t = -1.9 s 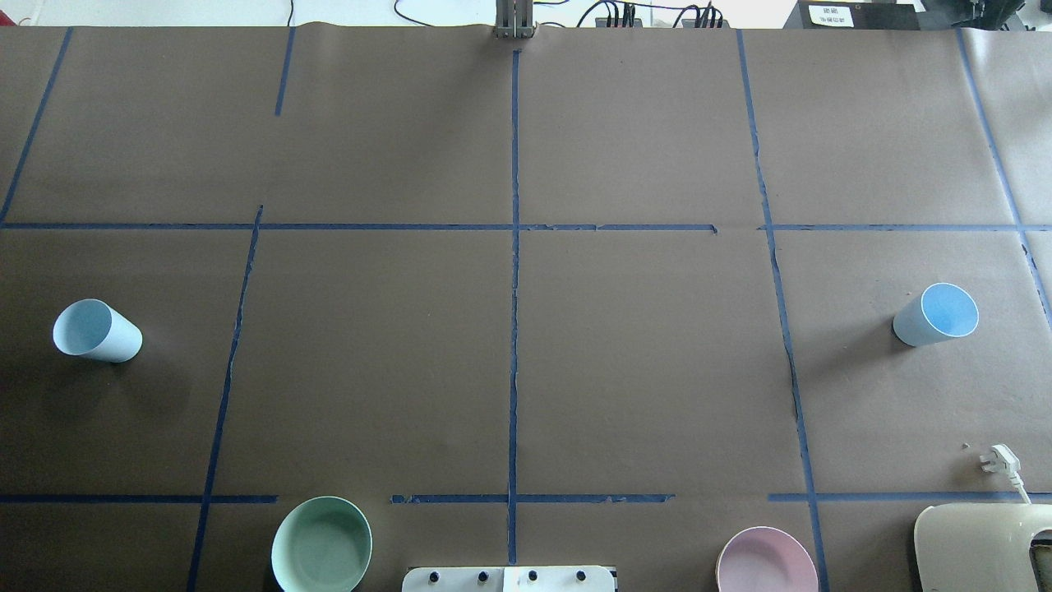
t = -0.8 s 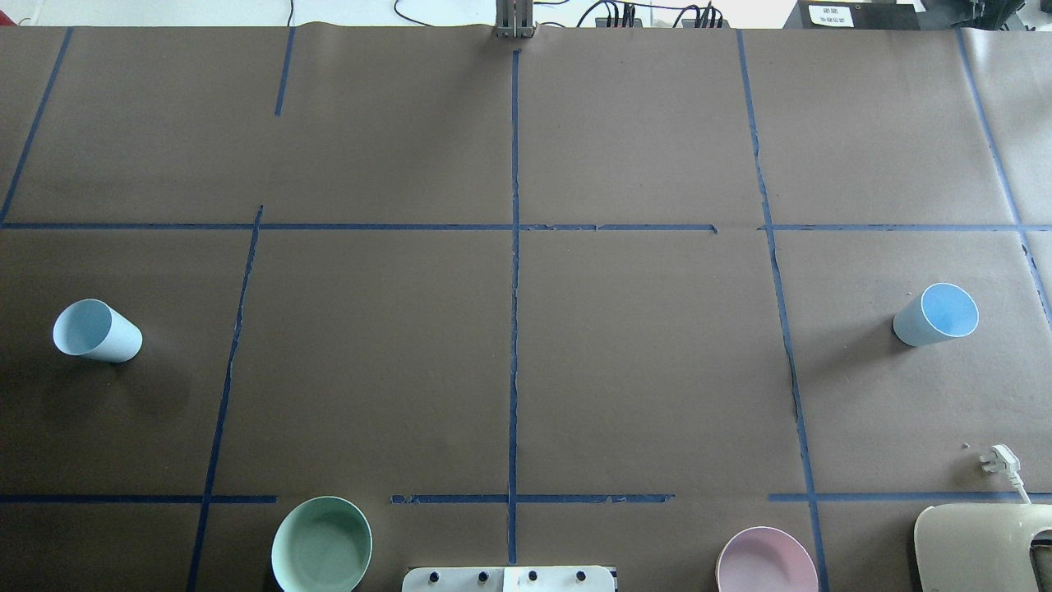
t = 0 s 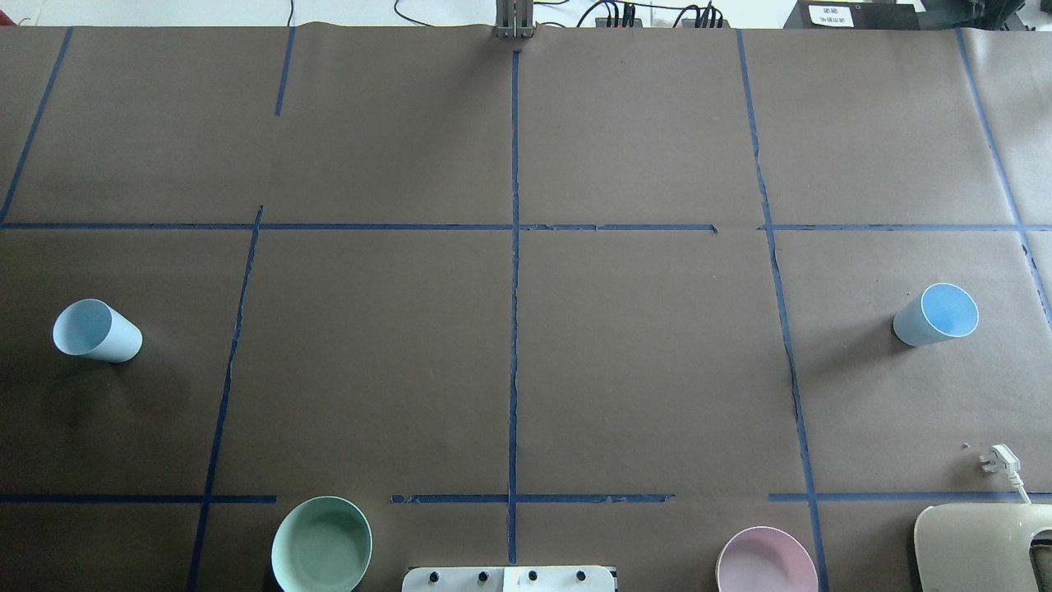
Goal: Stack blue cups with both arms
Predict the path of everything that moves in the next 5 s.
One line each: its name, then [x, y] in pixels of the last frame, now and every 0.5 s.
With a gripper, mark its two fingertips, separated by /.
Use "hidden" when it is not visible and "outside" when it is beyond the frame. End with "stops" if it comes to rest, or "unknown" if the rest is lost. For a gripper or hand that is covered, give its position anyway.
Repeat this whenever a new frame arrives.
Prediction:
light blue cup: [97, 331] [97, 331] [98, 330] [108, 328] [150, 303] [307, 279] [489, 295] [507, 302] stops
robot's left gripper: outside [11, 314]/[72, 311] [37, 333]/[93, 330] [86, 339]/[94, 339] [153, 299]/[155, 299] [352, 285]/[354, 285] [478, 306]/[480, 305] [488, 312]/[495, 310] [460, 304]/[512, 295] [306, 272]/[376, 281] [48, 229]/[115, 253]

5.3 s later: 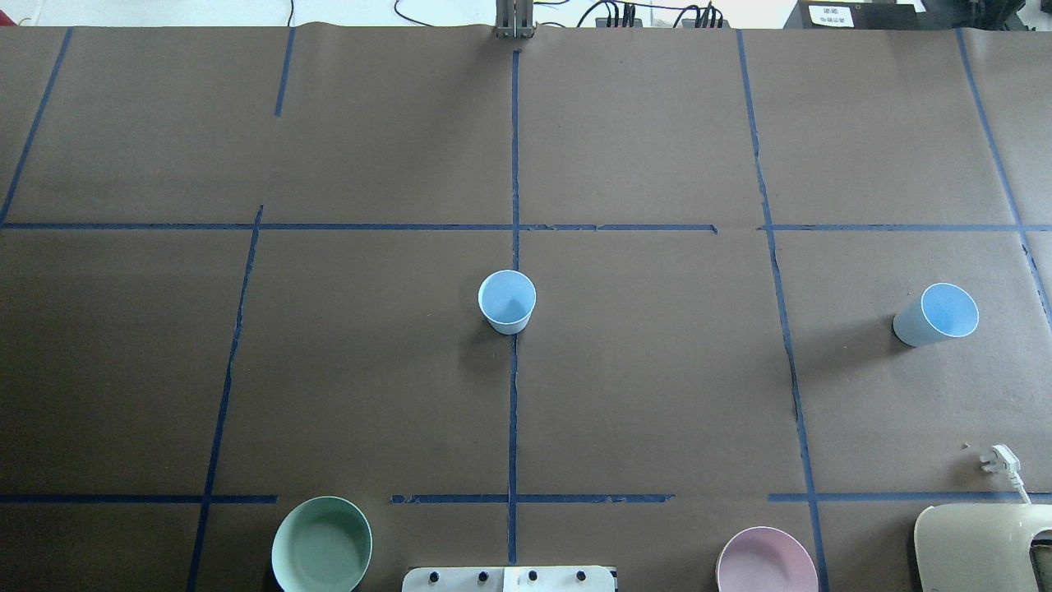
blue cup: [937, 314] [937, 314] [937, 314] [937, 314] [937, 314] [937, 314] [930, 312] [849, 283] [682, 260] [551, 278] [518, 284]
robot's right gripper: outside outside [1030, 283]/outside [971, 292]/[1027, 288] [948, 310]/[1003, 306] [936, 323]/[979, 318] [938, 316]/[940, 316] [840, 280]/[842, 280] [696, 261]/[698, 261] [576, 289]/[578, 290] [519, 293]/[521, 294]

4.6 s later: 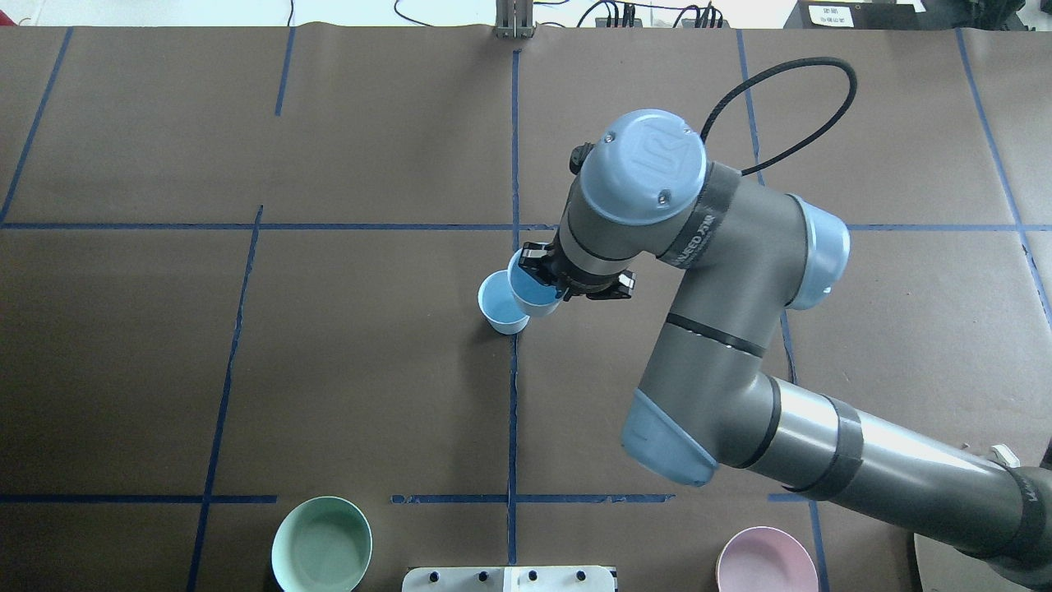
blue cup: [536, 281] [515, 284] [501, 288] [508, 297] stops
robot's right gripper: [562, 291]/[564, 292] [518, 293]/[520, 294] [523, 298]/[532, 301] [502, 295]/[553, 310] [549, 264]/[616, 278] [777, 232]/[841, 229] outside outside outside stops

